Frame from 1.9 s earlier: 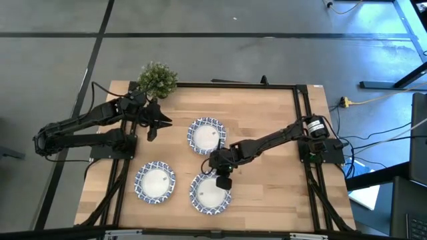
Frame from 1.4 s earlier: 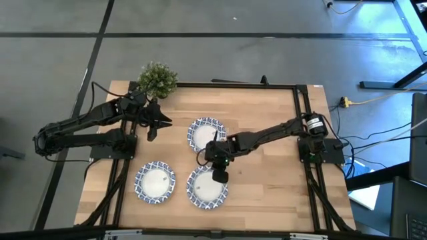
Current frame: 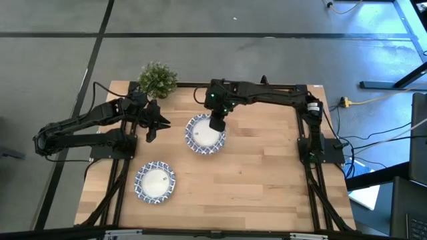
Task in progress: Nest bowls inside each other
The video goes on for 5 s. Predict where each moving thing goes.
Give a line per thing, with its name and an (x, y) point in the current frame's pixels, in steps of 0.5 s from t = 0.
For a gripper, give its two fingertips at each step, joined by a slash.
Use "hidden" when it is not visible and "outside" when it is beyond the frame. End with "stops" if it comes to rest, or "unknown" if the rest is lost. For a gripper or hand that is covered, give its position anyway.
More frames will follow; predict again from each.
robot's left gripper: (170, 123)/(170, 126) (170, 123)/(170, 126) (170, 123)/(170, 126) (169, 122)/(170, 125) (169, 122)/(170, 125) (169, 122)/(170, 125) (169, 127)/(168, 130) (169, 135)/(169, 138) (163, 147)/(163, 149) (156, 145)/(156, 147) (154, 149)/(155, 152)
robot's right gripper: (211, 118)/(211, 118) (213, 126)/(213, 126) (208, 125)/(209, 121) (210, 118)/(212, 112) (225, 110)/(227, 103) (235, 128)/(236, 123) (239, 140)/(241, 135) stops

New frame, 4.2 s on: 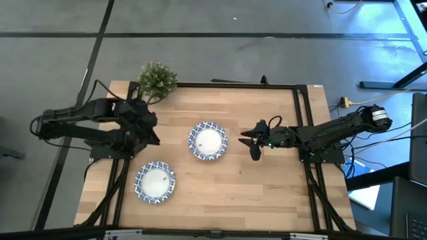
blue patterned white bowl: (155, 182) (155, 182) (155, 182) (155, 182) (155, 182) (154, 182) (154, 183) (156, 182) (162, 179) (168, 176) (182, 166)
robot's left gripper: (160, 142)/(160, 144) (158, 146)/(158, 147) (154, 152)/(154, 156) (164, 161)/(162, 165) (168, 165)/(166, 169) (171, 165)/(169, 169) (168, 166)/(167, 170) (166, 166)/(165, 169) (168, 167)/(168, 167) (173, 163)/(173, 163) (184, 154)/(184, 154)

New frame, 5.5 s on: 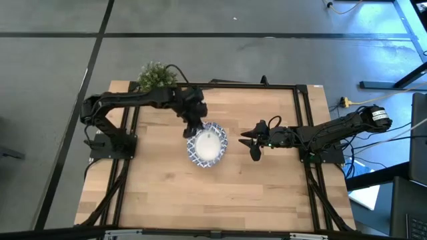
blue patterned white bowl: (206, 147) (208, 138) stops
robot's left gripper: (203, 129)/(203, 129) (203, 124)/(203, 124) (201, 126)/(201, 126) (200, 125)/(201, 128) (203, 118)/(204, 121) (205, 100)/(206, 104) (183, 92)/(184, 96) (170, 96)/(172, 99) (170, 91)/(172, 94) (166, 95)/(168, 98) (164, 100)/(166, 102)
robot's right gripper: (239, 140)/(241, 135) (239, 140)/(241, 135) (239, 141)/(241, 135) (239, 141)/(241, 136) (239, 141)/(241, 136) (240, 140)/(241, 134) (251, 129)/(253, 123) (261, 116)/(264, 110) (265, 105)/(268, 101) stops

